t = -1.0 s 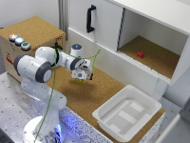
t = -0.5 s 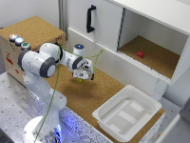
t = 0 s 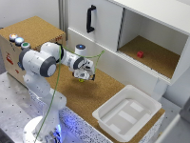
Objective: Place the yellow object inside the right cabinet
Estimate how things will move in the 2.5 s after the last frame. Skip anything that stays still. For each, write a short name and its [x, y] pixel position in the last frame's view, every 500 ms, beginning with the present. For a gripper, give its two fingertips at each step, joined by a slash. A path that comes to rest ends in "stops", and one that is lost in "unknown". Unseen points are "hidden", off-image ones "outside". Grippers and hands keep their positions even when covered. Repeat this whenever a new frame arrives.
small yellow object: [81, 80] hidden [100, 69] [116, 68] [127, 62] [136, 61]
gripper: [85, 76]/[81, 75] [91, 71]/[88, 70] [102, 68]/[99, 67] [118, 66]/[115, 66] [129, 60]/[125, 59] [138, 58]/[135, 57]

